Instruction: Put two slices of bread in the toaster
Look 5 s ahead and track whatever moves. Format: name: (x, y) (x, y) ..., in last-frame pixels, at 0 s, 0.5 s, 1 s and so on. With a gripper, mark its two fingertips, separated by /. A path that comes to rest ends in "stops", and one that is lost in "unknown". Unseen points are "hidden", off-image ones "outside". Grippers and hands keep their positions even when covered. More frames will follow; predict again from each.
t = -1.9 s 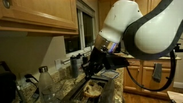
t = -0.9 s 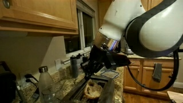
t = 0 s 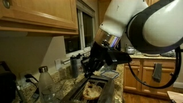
slice of bread: (92, 91) (92, 91) (92, 91) (92, 91) (92, 91) (92, 91) (92, 92) (92, 92) (93, 91) (93, 90) (90, 86)
gripper: (88, 76)/(86, 77) (93, 77)/(84, 79) (96, 77)/(81, 80) (98, 77)/(83, 80) (98, 79)/(83, 82) (97, 81)/(82, 83) (96, 82)/(80, 84) (92, 84)/(83, 86) (88, 83)/(85, 84) (87, 82)/(85, 82) (84, 77)/(82, 77)

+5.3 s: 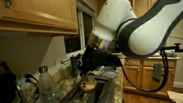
slice of bread: (88, 84) (86, 80) (89, 79) (90, 78) (91, 78) (92, 78) (93, 79) (93, 79) (93, 79) (92, 80) (92, 80)
gripper: (83, 75)/(81, 75) (82, 71)/(79, 71) (84, 71)/(82, 70) (85, 69)/(83, 68) (87, 68)/(84, 68) (87, 68)/(85, 68) (88, 69)/(86, 69) (88, 68)/(86, 68) (88, 70)/(86, 70) (87, 70)/(85, 70) (86, 71)/(84, 71)

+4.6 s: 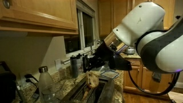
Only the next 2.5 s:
slice of bread: (92, 80) (92, 81) (96, 95) (98, 99) stops
gripper: (87, 70)/(85, 70) (86, 71)/(84, 71) (89, 71)/(82, 70) (93, 69)/(80, 68) (98, 74)/(86, 74) (97, 72)/(84, 73)

